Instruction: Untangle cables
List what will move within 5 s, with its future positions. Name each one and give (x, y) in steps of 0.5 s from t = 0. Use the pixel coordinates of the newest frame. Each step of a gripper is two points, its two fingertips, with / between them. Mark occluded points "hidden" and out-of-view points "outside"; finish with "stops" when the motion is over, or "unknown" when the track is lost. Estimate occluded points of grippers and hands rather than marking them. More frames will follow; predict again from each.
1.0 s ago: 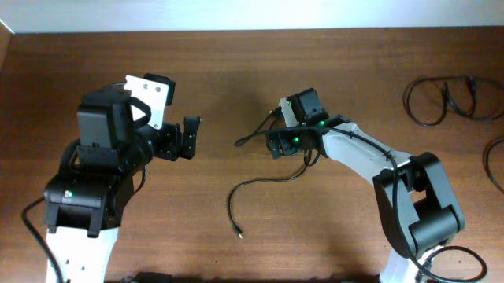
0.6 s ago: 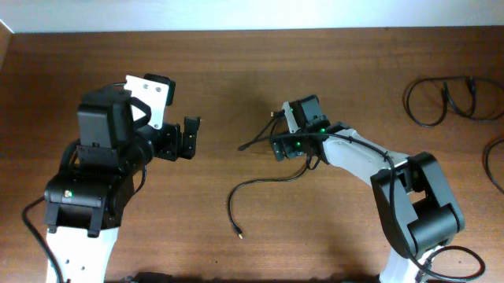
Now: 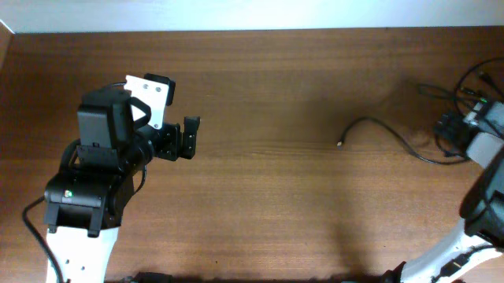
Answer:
black cable with gold-tipped plug: (421, 143) (440, 147) stops
robot's left gripper: (152, 108)/(199, 120) (152, 108)/(199, 120) (152, 108)/(199, 120) (152, 108)/(199, 120) (133, 119)/(187, 133) (119, 134)/(177, 151) (160, 171)/(203, 186) (155, 158)/(201, 171) (157, 167)/(199, 177) stops
robot's right gripper: (437, 121)/(469, 138) (387, 96)/(425, 106) (336, 134)/(375, 133) (336, 134)/(375, 133) (336, 134)/(376, 133) (336, 134)/(376, 133) (336, 134)/(376, 133) (336, 134)/(376, 133) (336, 134)/(376, 133) (336, 134)/(376, 133) (349, 115)/(392, 114)

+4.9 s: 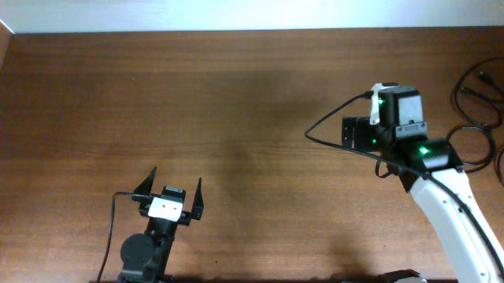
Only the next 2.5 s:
robot's right gripper: (346, 128)/(387, 126) (342, 126)/(384, 119) (349, 165)/(388, 158) (348, 175)/(387, 168) stops

